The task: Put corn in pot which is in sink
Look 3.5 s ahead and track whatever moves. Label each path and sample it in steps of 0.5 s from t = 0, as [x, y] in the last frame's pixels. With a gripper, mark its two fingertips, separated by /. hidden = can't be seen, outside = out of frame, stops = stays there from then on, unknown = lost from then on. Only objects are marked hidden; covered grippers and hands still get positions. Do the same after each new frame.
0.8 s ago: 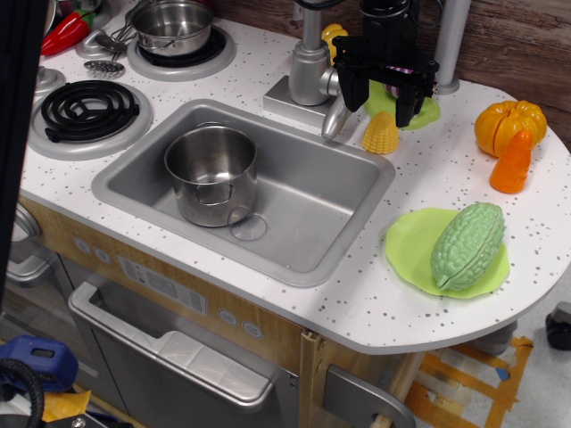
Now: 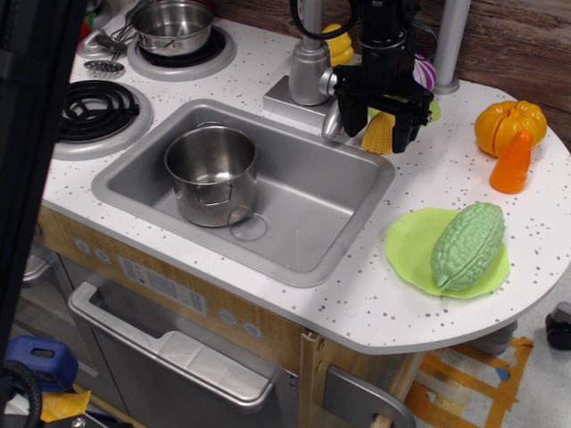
yellow toy corn: [380, 134] [380, 134] [377, 134] [369, 126] [323, 110] [275, 120] [233, 149] [199, 171]
black robot gripper: [352, 135]/[399, 152] [356, 135]/[399, 152] [358, 136]/[393, 152] [351, 127]/[384, 144] [305, 111]/[337, 129] [254, 106]/[285, 126] [205, 107]/[236, 132] [166, 108]/[196, 136]

